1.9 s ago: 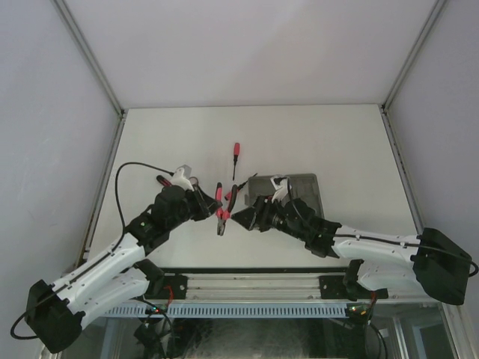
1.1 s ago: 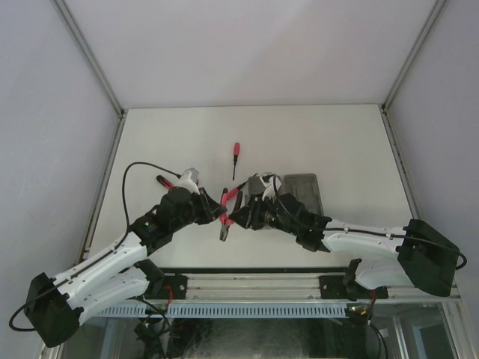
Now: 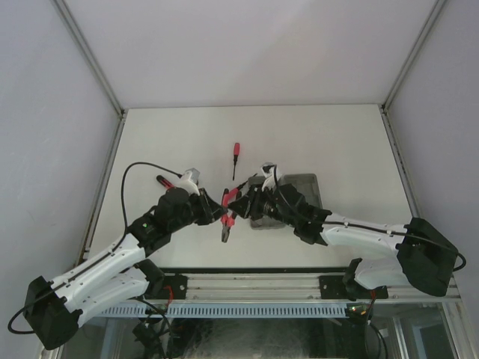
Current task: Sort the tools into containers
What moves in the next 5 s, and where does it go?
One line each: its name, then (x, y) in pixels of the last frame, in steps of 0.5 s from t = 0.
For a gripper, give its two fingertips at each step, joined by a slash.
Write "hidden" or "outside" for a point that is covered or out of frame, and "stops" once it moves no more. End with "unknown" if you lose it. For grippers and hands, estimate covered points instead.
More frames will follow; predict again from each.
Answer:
red-handled pliers: (229, 215) (230, 215) (244, 210) (262, 196) (263, 202) (261, 200) (254, 198) (249, 200) stops
robot's left gripper: (225, 210)/(226, 210) (223, 210)/(227, 209) (220, 194)/(228, 194) (207, 197)/(219, 196) (209, 192)/(220, 193) (219, 198)/(231, 201) (229, 204)/(241, 208) (235, 204)/(242, 207) stops
robot's right gripper: (229, 204)/(234, 203) (231, 205)/(234, 204) (247, 199)/(250, 198) (260, 191)/(263, 189) (262, 208)/(262, 203) (258, 212)/(257, 209) (250, 207)/(248, 205) (247, 213)/(244, 210) (246, 212)/(244, 209) (246, 212)/(244, 210) (247, 216)/(241, 206)

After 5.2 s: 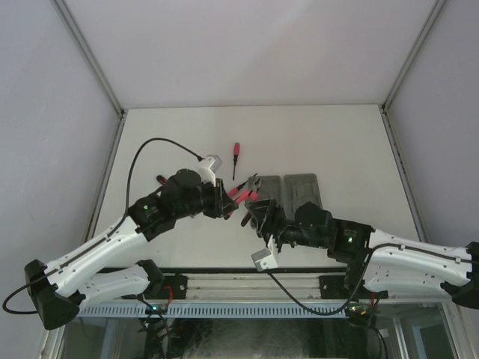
red-handled pliers: (246, 200) (233, 197) (224, 193) (217, 189) (224, 193) (232, 197) (236, 199) (237, 200) (243, 202) (259, 204) (279, 202)
robot's left gripper: (235, 204)/(237, 205) (220, 201)/(223, 201) (211, 198)/(214, 198) (205, 195)/(208, 195) (212, 197)/(215, 198) (219, 201)/(222, 201) (223, 202)/(226, 203) (224, 203)/(227, 203) (232, 200)/(241, 203) (223, 197)/(232, 199) (212, 199)/(221, 200)
robot's right gripper: (251, 219)/(245, 206) (253, 230)/(255, 211) (252, 227)/(261, 211) (260, 207)/(272, 204) (258, 192)/(269, 194) (239, 201)/(249, 202) (236, 206)/(243, 207) (237, 205)/(241, 206) (243, 206)/(247, 207) (269, 202)/(272, 203) (295, 202)/(298, 203)

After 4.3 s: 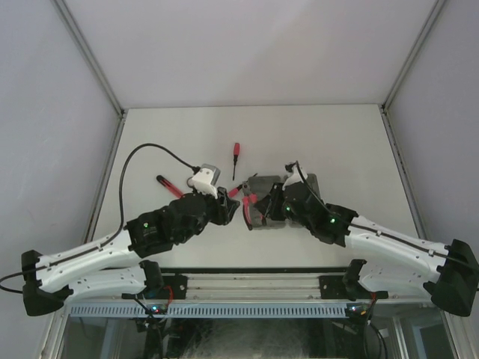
red-handled pliers: (252, 204) (272, 202) (292, 200) (308, 199) (309, 202) (309, 203) (309, 203) (309, 203) (310, 206) (304, 211) (296, 214)
grey plastic tool case: (284, 201) (284, 201) (284, 201) (284, 201) (284, 201) (284, 201) (284, 201) (284, 205) (278, 213) (272, 212) (268, 212)
robot's left gripper: (229, 198)/(238, 201) (214, 199)/(223, 199) (210, 200)/(219, 200) (216, 206)/(228, 205) (236, 200)/(250, 200) (240, 203)/(250, 203) (244, 202)/(248, 202) (247, 202)/(247, 202) (240, 209)/(240, 209) (233, 211)/(233, 211) (229, 212)/(229, 212)
robot's right gripper: (257, 203)/(260, 204) (287, 204)/(291, 204) (306, 200)/(310, 201) (314, 199)/(317, 201) (315, 203)/(318, 204) (314, 204)/(318, 205) (314, 203)/(317, 205) (314, 204)/(318, 205) (315, 205)/(318, 207) (309, 210)/(312, 211) (300, 213)/(304, 213)

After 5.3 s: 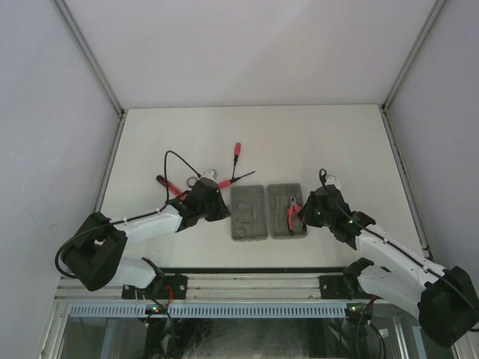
robot's right gripper: (299, 214)/(303, 215) (298, 214)/(302, 215) (301, 214)/(307, 216) (301, 212)/(316, 216) (300, 204)/(315, 206) (293, 208)/(308, 208) (290, 210)/(308, 210) (289, 215)/(302, 215) (286, 218)/(298, 216) (284, 214)/(296, 212) (284, 217)/(293, 216)

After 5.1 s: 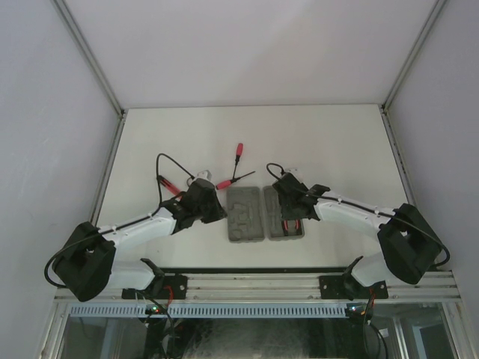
robot's left gripper: (225, 214)/(225, 214) (224, 214)/(224, 214) (224, 214)/(224, 214) (224, 214)/(224, 214) (224, 214)/(224, 214) (224, 215)/(224, 215) (223, 214)/(223, 214) (222, 215)/(222, 215) (225, 213)/(225, 213) (230, 211)/(235, 210) (216, 197)/(226, 195)
robot's right gripper: (285, 215)/(293, 214) (285, 207)/(292, 206) (289, 210)/(294, 210) (291, 212)/(291, 212) (290, 204)/(292, 203) (293, 212)/(296, 212) (294, 212)/(294, 212) (292, 212)/(293, 211) (290, 201)/(293, 200) (297, 205)/(303, 204) (297, 208)/(307, 208)

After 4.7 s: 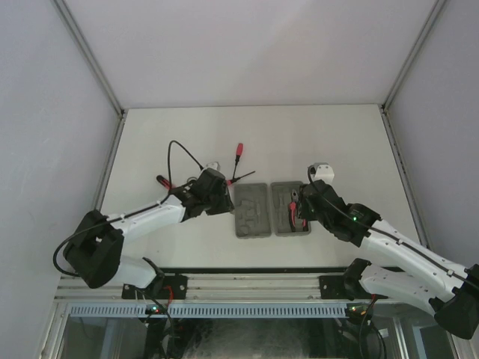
robot's left gripper: (224, 208)/(233, 207) (208, 193)/(220, 191) (195, 175)/(207, 171) (191, 153)/(202, 151) (204, 158)/(216, 159) (215, 166)/(225, 169) (221, 175)/(230, 178) (222, 182)/(230, 185) stops
robot's right gripper: (298, 205)/(305, 205) (296, 208)/(307, 208) (294, 211)/(305, 211) (291, 219)/(304, 218) (288, 222)/(301, 221) (282, 226)/(294, 224) stops

